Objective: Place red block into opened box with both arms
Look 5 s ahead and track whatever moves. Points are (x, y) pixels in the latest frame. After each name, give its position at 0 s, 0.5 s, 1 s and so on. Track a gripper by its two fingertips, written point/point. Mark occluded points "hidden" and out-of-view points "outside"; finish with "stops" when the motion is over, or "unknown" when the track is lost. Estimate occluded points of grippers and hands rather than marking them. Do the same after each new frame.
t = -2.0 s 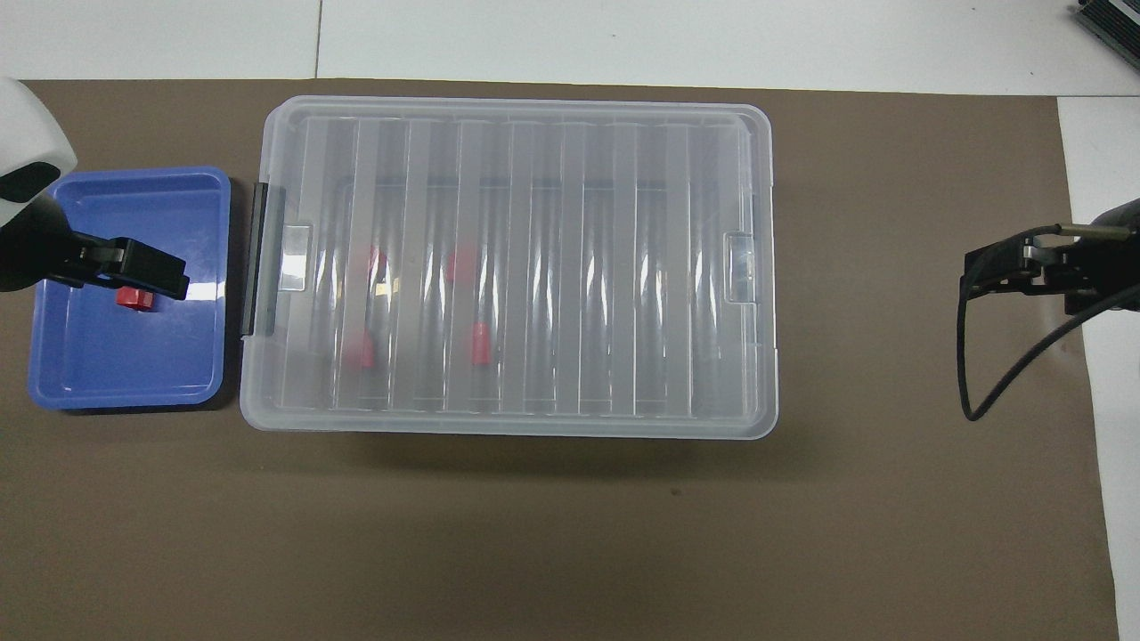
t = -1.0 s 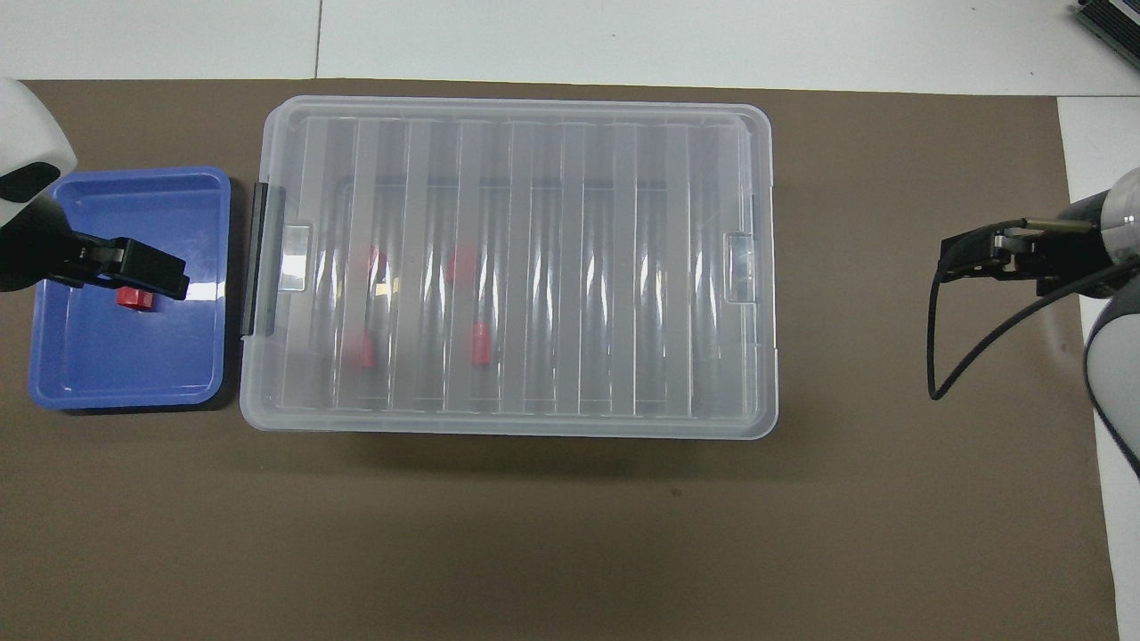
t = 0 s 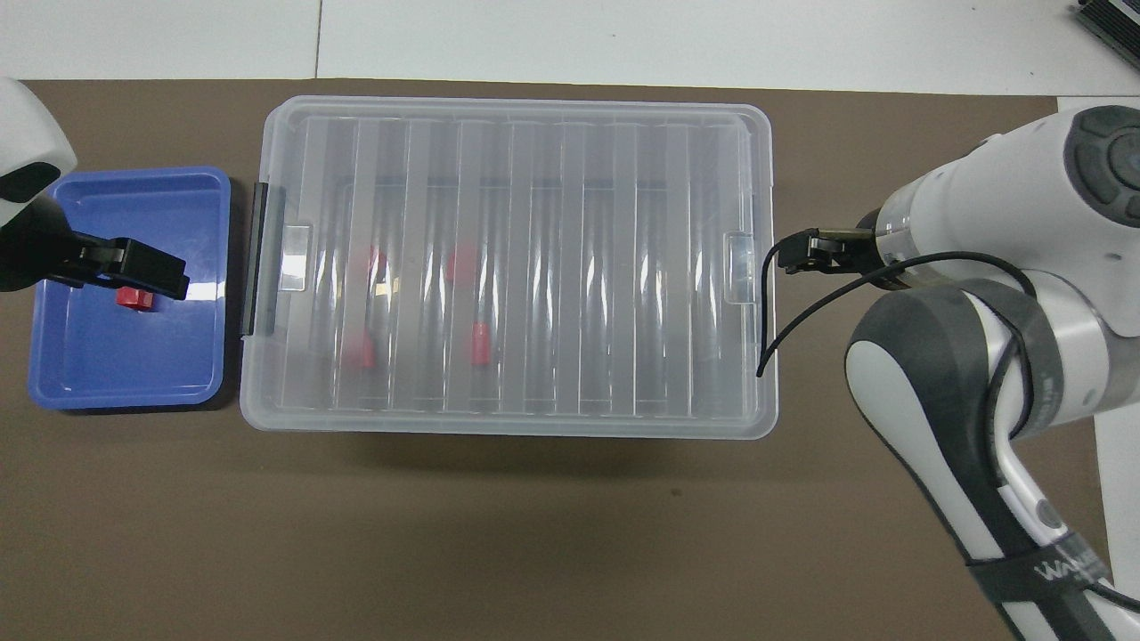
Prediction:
clear ribbed plastic lid: (515, 265) (515, 265) (515, 265) (547, 265) (595, 267) (652, 268) (691, 269) (712, 270) stops
robot's left gripper: (176, 286)/(80, 276) (176, 286)/(80, 276) (176, 286)/(80, 276) (176, 286)/(80, 276) (176, 286)/(80, 276) (176, 286)/(80, 276) (176, 286)/(80, 276) (145, 283)/(46, 280) (138, 256)/(56, 263) (163, 253)/(93, 258) (164, 276)/(99, 275)
robot's right gripper: (873, 274)/(794, 265) (821, 274)/(747, 267) (831, 273)/(757, 269) (862, 263)/(788, 272) (900, 255)/(829, 277) (951, 242)/(886, 279) (982, 237)/(922, 282) (1001, 237)/(943, 284) (1001, 238)/(940, 282) (992, 267)/(908, 288) (981, 285)/(893, 278)

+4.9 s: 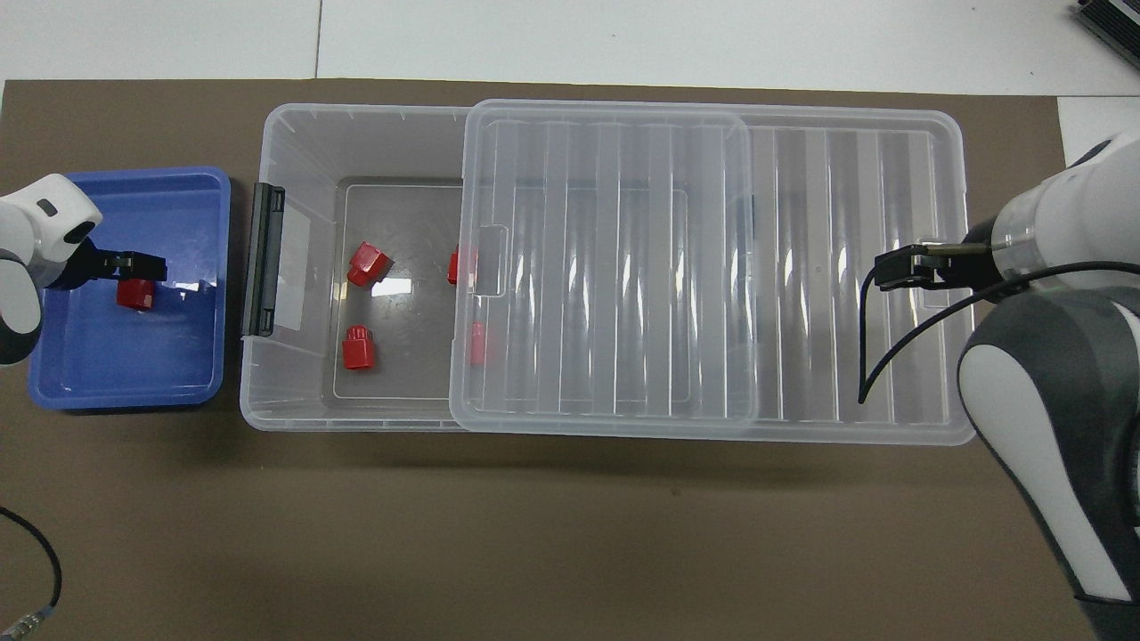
red block: (135, 288) (135, 288) (142, 287) (114, 274) (126, 248) (316, 255) (364, 281) (397, 306) (410, 318) stops
robot's left gripper: (157, 271)/(91, 270) (174, 287)/(111, 285) (158, 288)/(132, 286) (126, 276)/(102, 274) (153, 242)/(123, 246) (336, 245)/(306, 255) (392, 275)/(367, 285) (407, 297)/(385, 306) (420, 311)/(400, 318) (418, 311)/(397, 317) (430, 309)/(384, 323)
robot's right gripper: (975, 285)/(887, 281) (1048, 275)/(952, 259) (1074, 286)/(974, 269) (1070, 290)/(971, 273) (1077, 290)/(976, 274) (1075, 292)/(973, 277) (1065, 297)/(965, 282) (1064, 298)/(964, 283) (1061, 300)/(962, 286) (1055, 295)/(965, 281) (1035, 281)/(1024, 279)

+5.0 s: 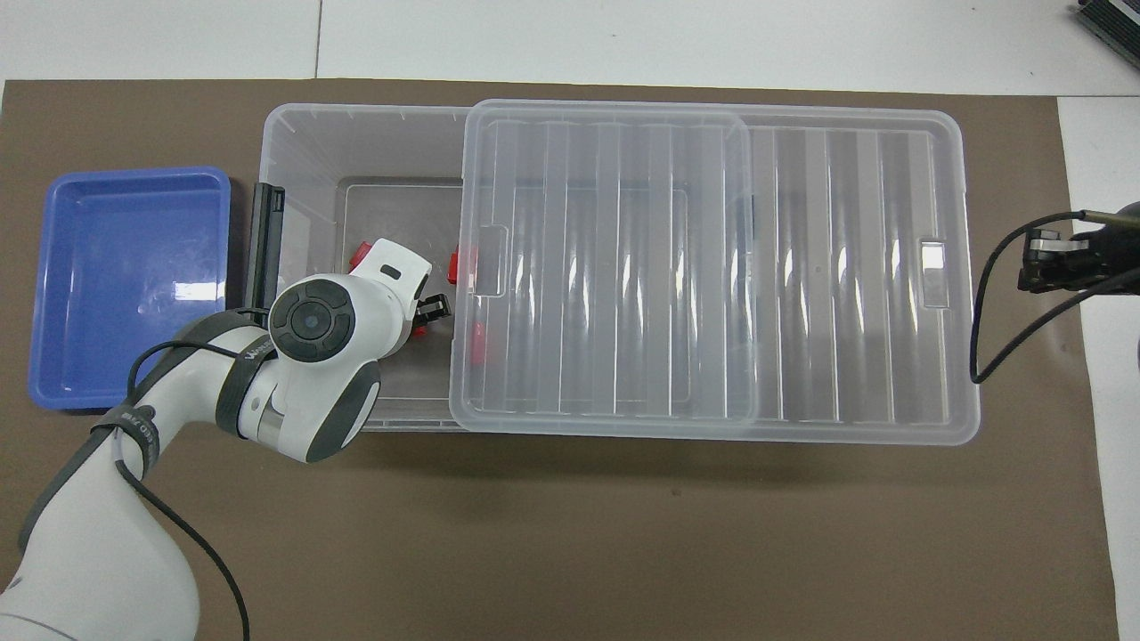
clear ribbed plastic lid: (714, 271) (714, 271) (714, 271) (714, 271) (701, 269) (653, 269) (586, 267) (539, 265) (517, 265) stops
robot's left gripper: (430, 309)/(384, 323) (422, 303)/(377, 317) (378, 275)/(323, 292) (178, 252)/(107, 264) (65, 245)/outside (55, 254)/outside (65, 257)/outside (109, 260)/(8, 274) (114, 246)/(13, 258) (100, 245)/outside (99, 245)/outside
robot's right gripper: (1036, 282)/(1022, 279) (1031, 275)/(1030, 275) (1000, 267)/(999, 267) (984, 271)/(983, 271) (959, 269)/(959, 269) (912, 268)/(912, 268) (846, 274)/(845, 274) (803, 281)/(803, 281) (782, 282)/(781, 282) (779, 283)/(778, 283) (809, 282)/(808, 283)

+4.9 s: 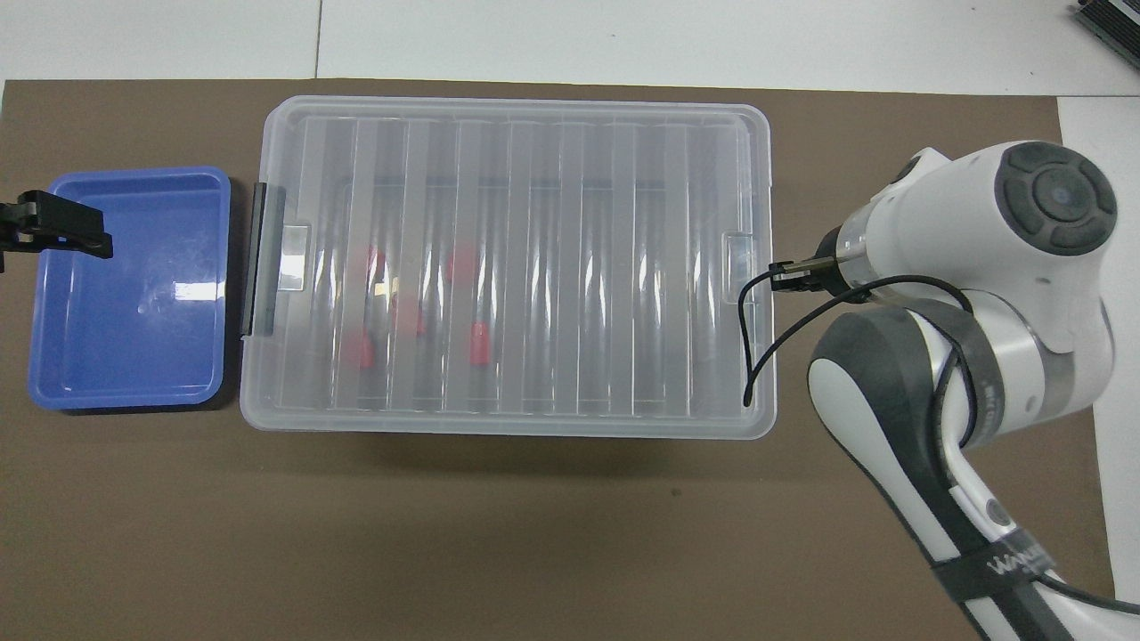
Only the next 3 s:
robot's right gripper: (797, 283)/(796, 283) (893, 284)/(871, 282) (1012, 297)/(926, 284) (1084, 292)/(981, 278) (1060, 305)/(960, 293) (1054, 323)/(955, 310) (1054, 323)/(955, 310)

